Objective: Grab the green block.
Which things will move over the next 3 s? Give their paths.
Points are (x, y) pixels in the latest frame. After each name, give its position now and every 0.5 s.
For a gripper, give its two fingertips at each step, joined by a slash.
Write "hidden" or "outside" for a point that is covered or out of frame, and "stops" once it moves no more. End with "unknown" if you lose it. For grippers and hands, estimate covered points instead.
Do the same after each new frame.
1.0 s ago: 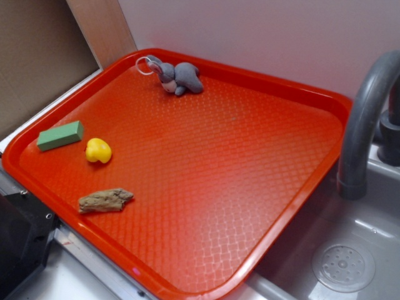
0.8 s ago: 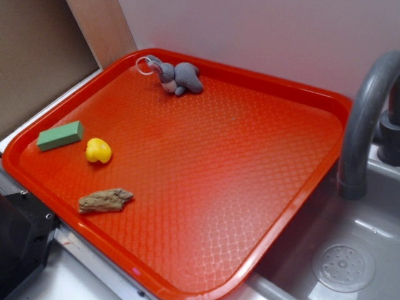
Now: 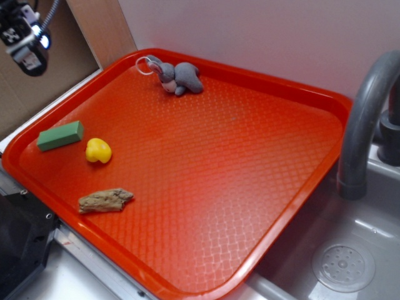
green block: (60, 136) (60, 136) (60, 136) (60, 134) (61, 133) (54, 102) (40, 29)
robot's right gripper: (42, 44)/(44, 61) (49, 72)/(49, 94) (56, 106)/(56, 130) (66, 123)/(66, 149) (67, 124)/(67, 144) (63, 101)/(68, 119) (40, 15)/(61, 27)

